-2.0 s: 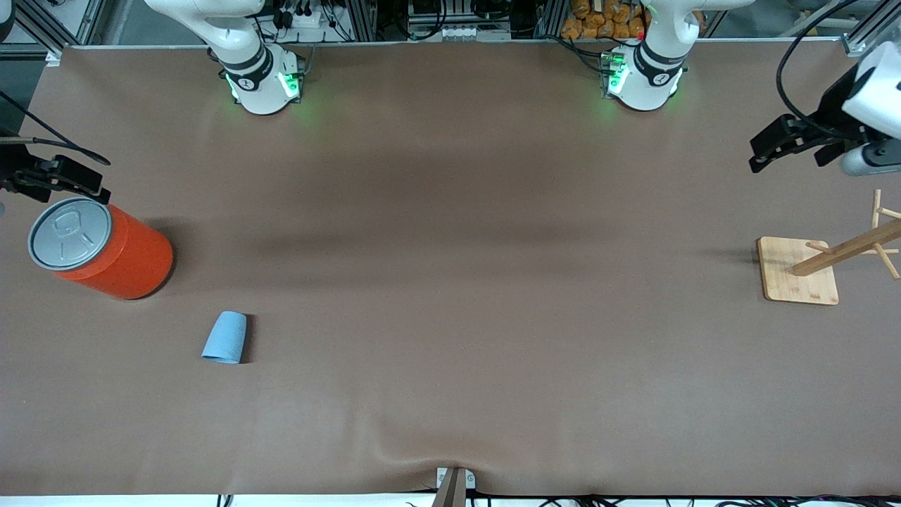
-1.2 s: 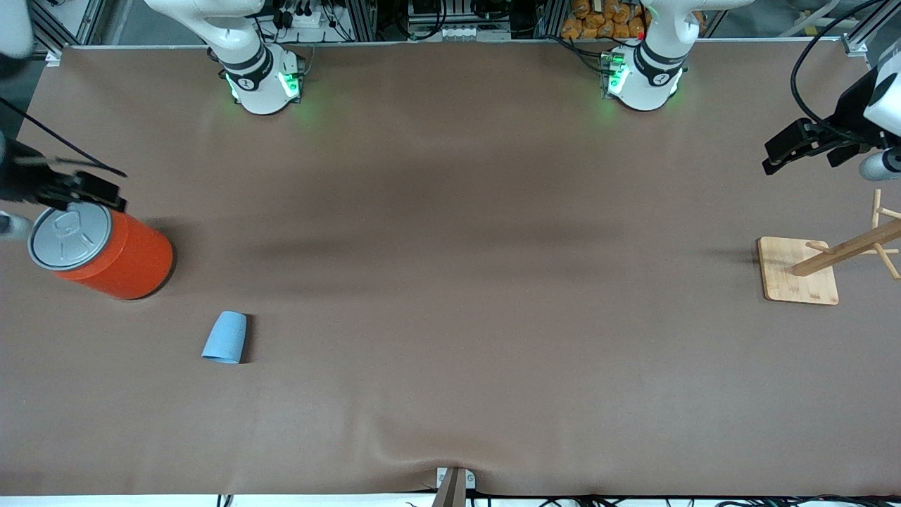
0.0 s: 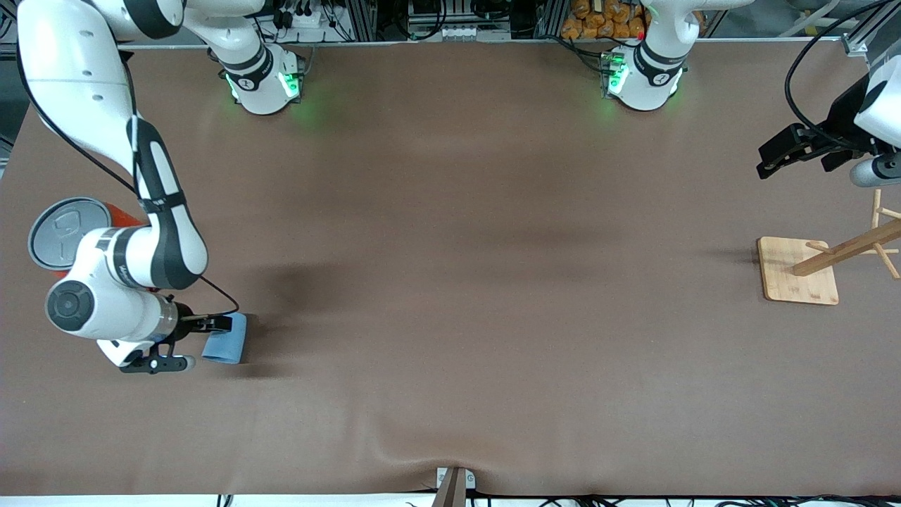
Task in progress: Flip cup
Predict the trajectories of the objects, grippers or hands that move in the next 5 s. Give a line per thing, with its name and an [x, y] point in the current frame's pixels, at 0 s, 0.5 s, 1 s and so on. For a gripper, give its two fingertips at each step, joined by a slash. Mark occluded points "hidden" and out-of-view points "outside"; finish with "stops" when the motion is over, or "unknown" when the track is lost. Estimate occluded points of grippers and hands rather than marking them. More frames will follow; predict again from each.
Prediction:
light blue cup: [225, 338] [225, 338] [225, 338] [222, 338] [233, 334] [337, 308] [419, 283] [440, 280] [442, 282] stops
robot's left gripper: [762, 174]/[821, 167] [756, 184]/[815, 177] [736, 193]/[794, 189] [699, 200]/[755, 200] [665, 207]/[717, 210] [638, 208]/[687, 213] [604, 216]/[640, 215] [588, 237]/[615, 235] [553, 253]/[569, 249] [512, 269]/[525, 266] [476, 279]/[488, 276]
robot's right gripper: [188, 329]/[227, 327] [197, 337]/[235, 335] [198, 347]/[236, 345] [205, 347]/[238, 344] [209, 348]/[241, 339] [312, 327]/[337, 300] [438, 285]/[445, 256] [448, 295]/[448, 267] [455, 290]/[456, 255] [404, 268]/[422, 228] [253, 286]/[293, 251]

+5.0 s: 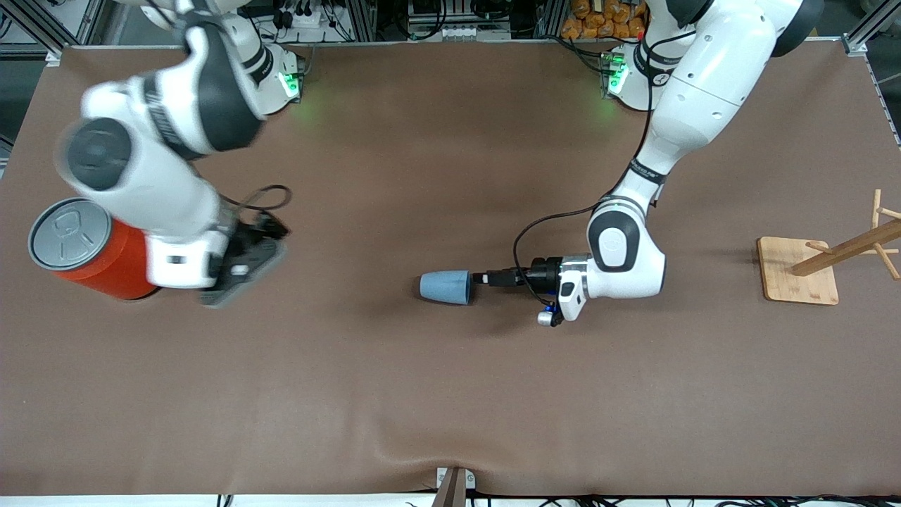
light blue cup: [445, 287] [445, 286] [445, 285] [441, 283] [452, 292] [519, 299] [607, 303] hidden hidden hidden [653, 296]
robot's left gripper: [474, 279]/[486, 275] [468, 288]/[479, 285] [459, 294]/[468, 291] [451, 290]/[452, 290] [452, 298]/[453, 298] [512, 307]/[513, 307] [630, 306]/[631, 306] [634, 309]/[635, 309] [641, 305]/[643, 305] [649, 307]/[651, 306] [644, 306]/[656, 305]
robot's right gripper: [241, 284]/[283, 250] [85, 239]/[141, 219] [34, 189]/[88, 181] [55, 171]/[107, 171] [47, 167]/[103, 170] [38, 156]/[94, 161] stops

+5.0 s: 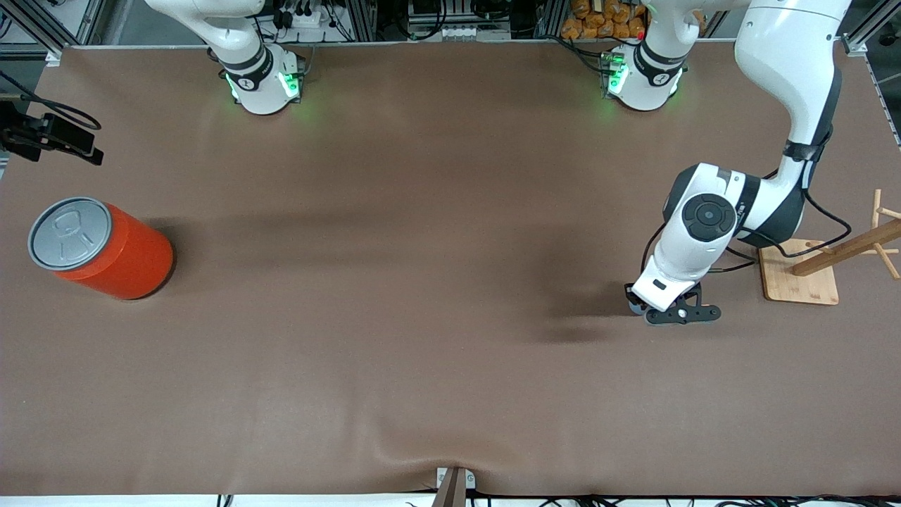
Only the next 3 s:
robot's left gripper: [643, 306]/[657, 305] [637, 303]/[681, 299] [663, 276]/[713, 265] [709, 218]/[768, 208] [740, 183]/[801, 176] [758, 163]/[817, 157] unknown

